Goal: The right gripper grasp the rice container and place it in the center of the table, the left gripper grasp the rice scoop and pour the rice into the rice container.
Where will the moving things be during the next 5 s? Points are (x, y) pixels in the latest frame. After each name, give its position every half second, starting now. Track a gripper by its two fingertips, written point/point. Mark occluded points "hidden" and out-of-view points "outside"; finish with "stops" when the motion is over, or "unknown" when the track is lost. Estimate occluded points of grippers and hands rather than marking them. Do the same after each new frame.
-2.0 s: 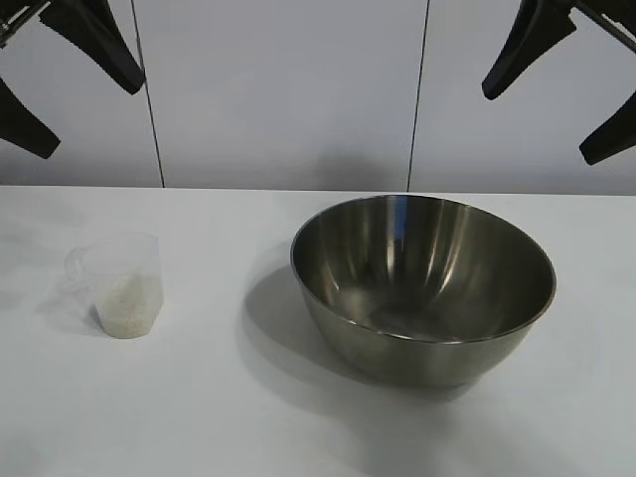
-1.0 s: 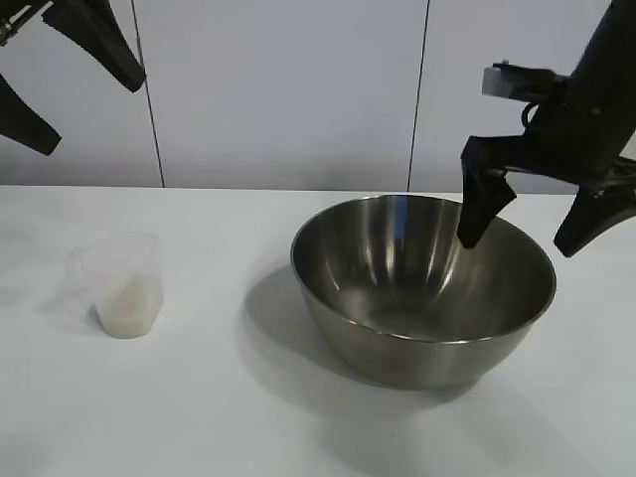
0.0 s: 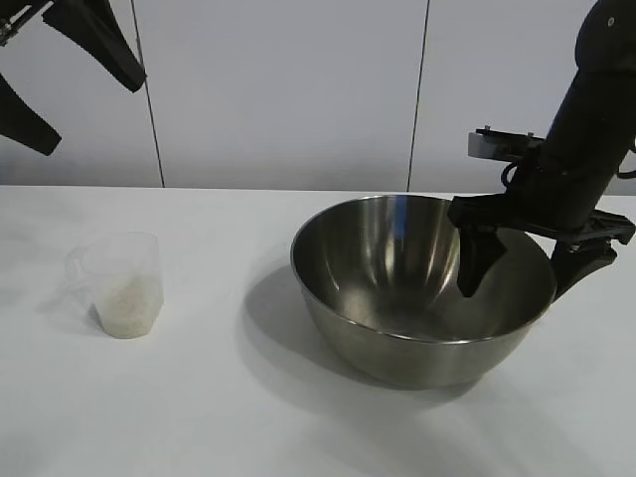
stainless steel bowl: (423, 289) (415, 289) (400, 288) (393, 246) (314, 263) (285, 282) (287, 296) stops
robot's right gripper: (484, 303)/(533, 307) (507, 317)/(511, 317) (484, 312)/(485, 312) (479, 280)/(480, 280) (414, 288)/(415, 289) (386, 296)/(387, 296) (380, 307)/(394, 309) (356, 213)/(410, 222) (417, 139)/(471, 145) (616, 110)/outside outside

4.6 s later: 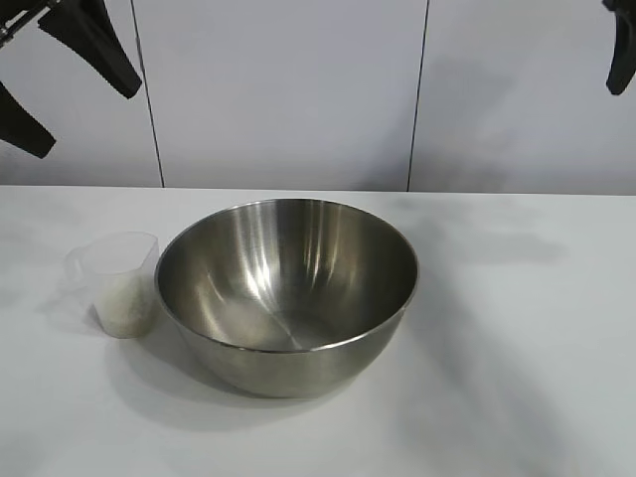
robot's left gripper: (60, 148)/(115, 114) (60, 148)/(115, 114) (50, 158)/(106, 125) (50, 158)/(106, 125) (67, 118)/(118, 93) outside outside outside outside/(13, 53) outside/(32, 237) (16, 280)/(48, 297)
robot's right gripper: (621, 102)/outside outside outside stops

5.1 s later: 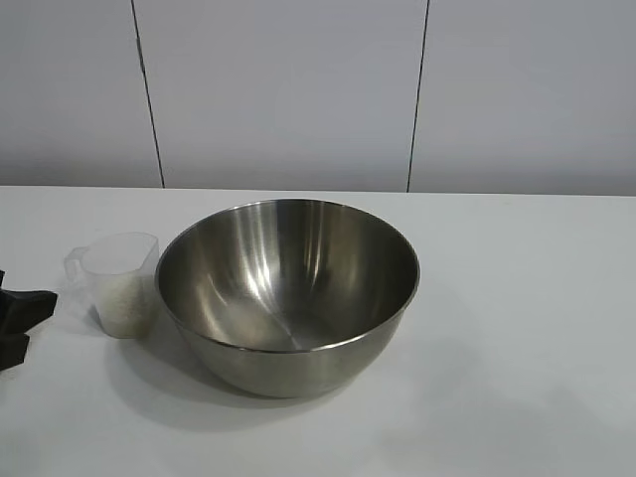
clear plastic measuring cup: (120, 283) (120, 283) (120, 283) (120, 283) (119, 283) (110, 282) (105, 283) (129, 239) (170, 190) (211, 142) (254, 150)
white rice: (128, 307) (128, 307) (128, 307) (128, 307) (127, 307) (117, 307) (110, 307) (133, 263) (170, 212) (207, 164) (251, 175)
robot's left gripper: (21, 293)/(52, 310) (38, 303)/(69, 318) (49, 303)/(79, 318) (59, 286)/(87, 300) (67, 275)/(94, 286) (79, 277)/(90, 281) (92, 264)/(93, 264) (89, 215)/(89, 215) (106, 135)/(107, 135) (204, 110)/(205, 110) (268, 108)/(268, 109)

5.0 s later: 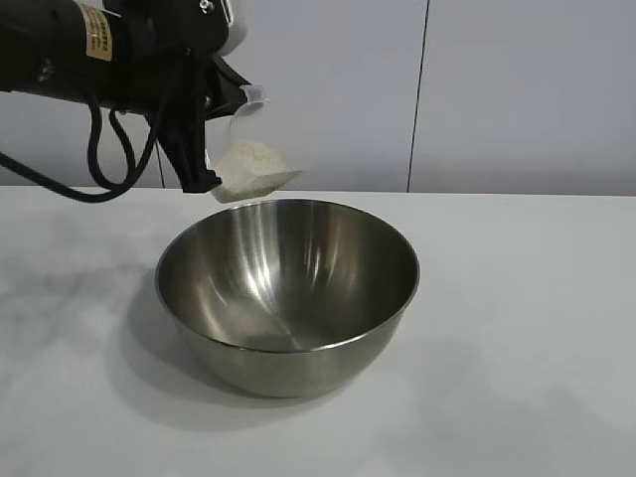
clear plastic measuring cup: (253, 149) (258, 161) (253, 164) (254, 165) (283, 151) (321, 90) (267, 54) (120, 142) (95, 233) (101, 272) (103, 291)
white rice: (249, 173) (263, 194) (265, 279) (281, 314) (284, 321) stops
robot's left gripper: (264, 108)/(264, 108) (302, 118)/(302, 119) (307, 115)/(307, 115) (323, 130)/(322, 131) (338, 124)/(338, 124) (349, 26)/(349, 27) outside (57, 145)/(58, 145) (64, 226)/(65, 227) (81, 252)/(82, 252) (82, 280)/(82, 280)

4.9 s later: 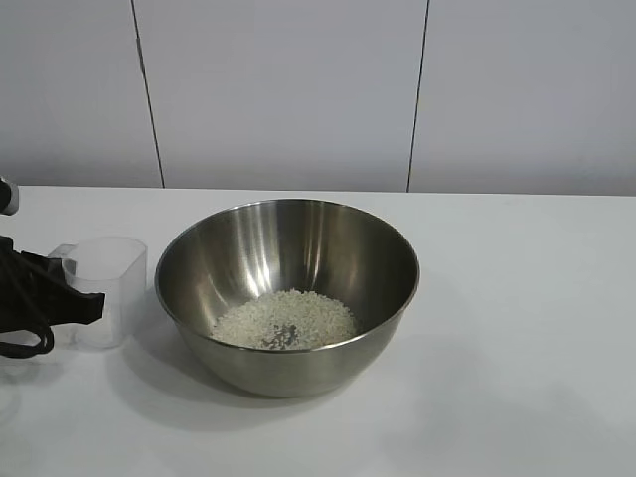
robot's left gripper: (82, 280)/(82, 280) (79, 281)/(81, 282) (53, 298)/(79, 304) (9, 325)/(60, 337) outside/(28, 310) (4, 154)/(56, 172) outside outside stops

